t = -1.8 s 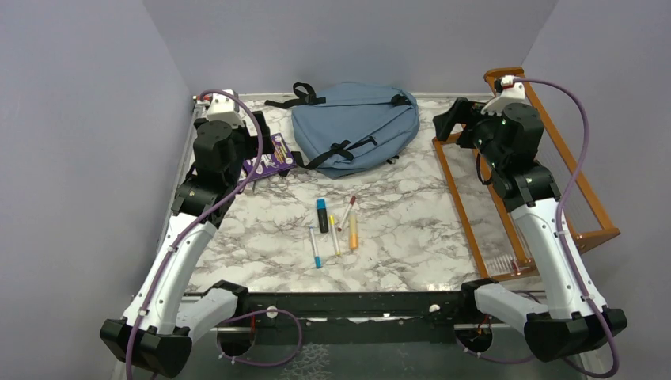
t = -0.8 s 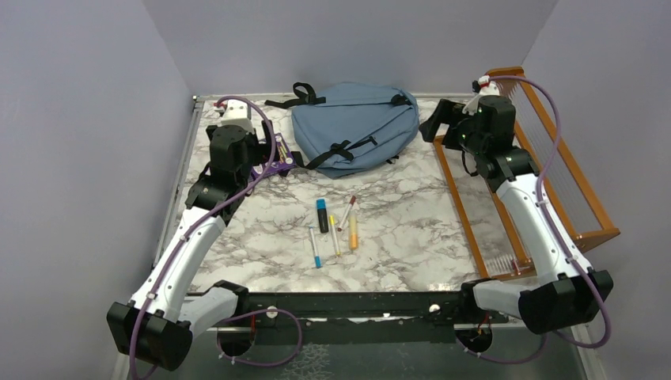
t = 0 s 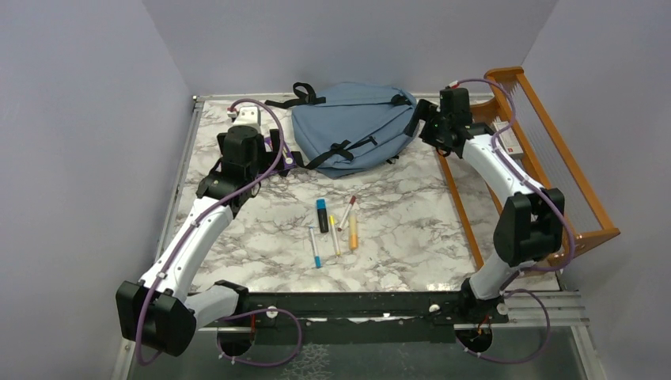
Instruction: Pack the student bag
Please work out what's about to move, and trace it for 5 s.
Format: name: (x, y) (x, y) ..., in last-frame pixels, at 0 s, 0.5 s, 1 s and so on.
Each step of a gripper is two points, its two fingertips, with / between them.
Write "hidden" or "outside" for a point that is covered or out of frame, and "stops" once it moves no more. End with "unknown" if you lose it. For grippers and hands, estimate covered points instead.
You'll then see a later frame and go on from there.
blue backpack: (353, 128) (353, 128) (353, 128) (351, 128) (362, 114) (382, 90) (415, 76) (422, 76) (405, 97) (387, 119) (372, 138)
robot's left gripper: (244, 154)/(277, 152) (249, 147)/(282, 147) (248, 141)/(282, 141) (251, 142)/(284, 141) (252, 142)/(285, 141) (252, 140)/(285, 139) (253, 137)/(286, 135) (254, 135)/(287, 134) (260, 137)/(288, 129) (288, 140)/(307, 127) (304, 140)/(318, 123)
robot's right gripper: (407, 131)/(432, 142) (397, 123)/(420, 135) (395, 127)/(415, 138) (396, 129)/(403, 133) (400, 115)/(400, 115) (414, 71)/(415, 71) (437, 53)/(437, 53) (438, 55)/(439, 55) (378, 115)/(380, 113) (367, 149)/(369, 148) (361, 150)/(362, 149)

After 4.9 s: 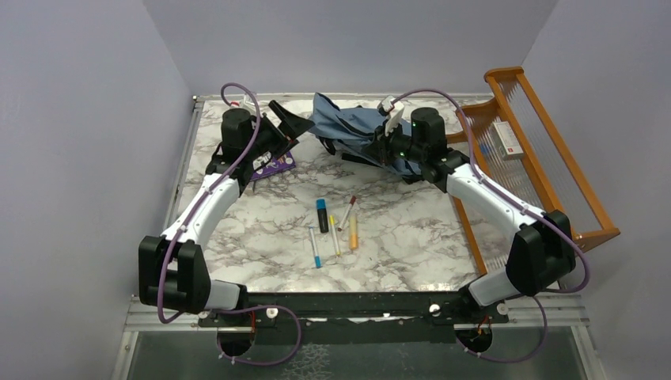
blue backpack: (372, 138) (372, 141) (371, 145) (369, 147) (370, 150) (370, 152) (370, 154) (370, 154) (373, 146) stops
robot's left gripper: (299, 139)/(314, 123) (319, 138)/(332, 122) (326, 139)/(328, 137) (325, 140)/(327, 140) (326, 145)/(327, 146) (327, 149)/(329, 150) (329, 151)/(331, 151) (330, 151)/(331, 152) (335, 145)/(337, 145) (319, 137)/(329, 139) (309, 139)/(332, 145)
robot's right gripper: (362, 149)/(363, 148) (355, 157)/(357, 155) (352, 170)/(362, 158) (381, 154)/(398, 154) (385, 173)/(397, 178) (386, 176)/(396, 183) (390, 180)/(394, 183) (393, 175)/(393, 175) (391, 162)/(391, 162) (389, 152)/(389, 152) (386, 155)/(386, 155)

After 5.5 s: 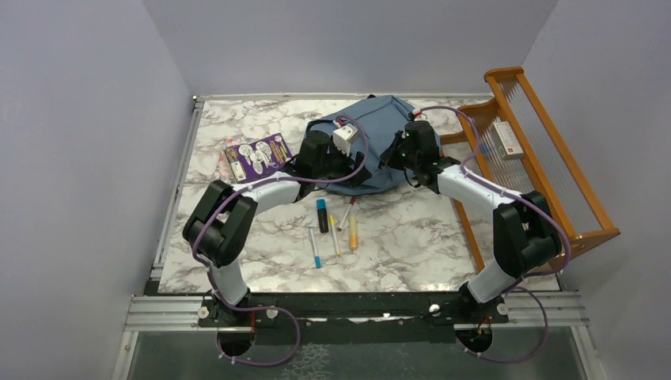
robot's left gripper: (356, 162)/(371, 174) (370, 160)/(381, 171) (377, 162)/(383, 168) (383, 166)/(383, 167) (383, 168)/(383, 168) (381, 170)/(381, 170) (384, 174)/(384, 174) (384, 176)/(384, 176) (371, 175)/(371, 175) (337, 155)/(337, 155) (322, 149)/(322, 149)
robot's right gripper: (384, 155)/(384, 155) (383, 156)/(383, 156) (382, 157)/(382, 157) (387, 154)/(391, 155) (399, 150)/(410, 154) (397, 172)/(413, 179) (396, 176)/(411, 191) (404, 177)/(406, 182) (407, 178)/(407, 178) (409, 177)/(409, 177) (412, 175)/(412, 175)

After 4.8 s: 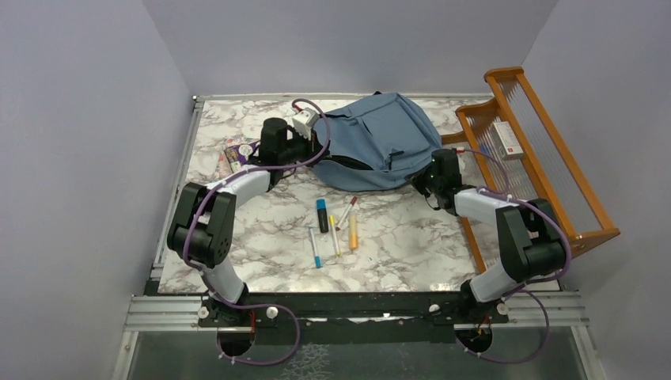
blue backpack: (375, 143) (372, 142) (371, 142) (371, 142) (372, 143) (372, 143) (372, 143) (374, 148) (376, 153) (378, 161) (379, 172)
robot's left gripper: (328, 150)/(328, 150) (321, 142)/(321, 142) (322, 142)/(322, 142) (324, 144)/(324, 144) (325, 143)/(325, 143) (325, 144)/(325, 144) (326, 143)/(326, 143) (328, 142)/(328, 142) (321, 121)/(321, 121) (323, 114)/(323, 114) (332, 127)/(332, 127)
robot's right gripper: (410, 177)/(410, 177) (413, 167)/(420, 172) (392, 159)/(406, 158) (338, 157)/(349, 148) (335, 160)/(343, 152) (333, 164)/(342, 154) (337, 154)/(339, 152) (345, 170)/(345, 170) (357, 171)/(357, 171) (366, 174)/(366, 174) (373, 179)/(373, 179)

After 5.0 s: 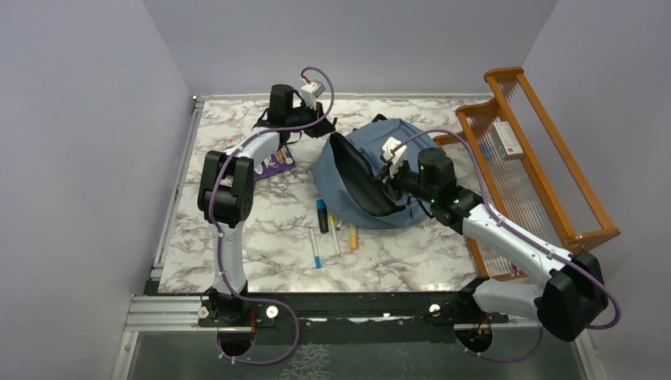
blue backpack: (379, 173) (379, 175) (374, 176) (373, 177) (376, 178) (376, 180) (376, 182) (375, 184) (376, 177) (376, 160) (369, 163)
robot's left gripper: (333, 127)/(333, 127) (340, 121)/(340, 121) (327, 125)/(327, 125) (334, 119)/(334, 119) (343, 124)/(343, 124) (345, 123)/(345, 123) (350, 115)/(350, 115) (355, 119)/(355, 119) (320, 97)/(334, 99) (296, 107)/(314, 111) (292, 131)/(311, 132)
robot's right gripper: (373, 179)/(373, 179) (374, 170)/(374, 170) (362, 161)/(373, 152) (336, 157)/(352, 154) (327, 158)/(344, 156) (336, 163)/(336, 163) (340, 165)/(340, 165) (342, 165)/(343, 165) (348, 149)/(348, 149) (338, 119)/(338, 119) (334, 138)/(335, 138)

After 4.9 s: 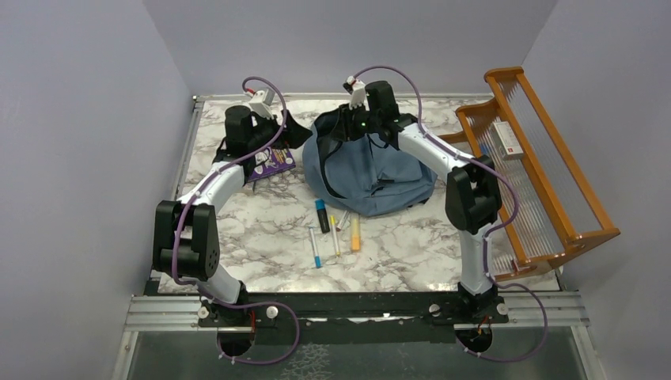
robot's left gripper: (292, 130)/(311, 131) (292, 130)/(312, 130) (315, 138)/(331, 140) (312, 147)/(313, 147) (314, 149)/(314, 149) stops
robot's right gripper: (332, 135)/(336, 133) (343, 134)/(343, 134) (370, 129)/(371, 129) (395, 125)/(401, 123) (402, 124)/(419, 120) (361, 120)/(371, 118) (371, 170)/(381, 167) (379, 176)/(395, 171) (369, 146)/(389, 139) (361, 162)/(379, 152) (375, 157)/(375, 157)

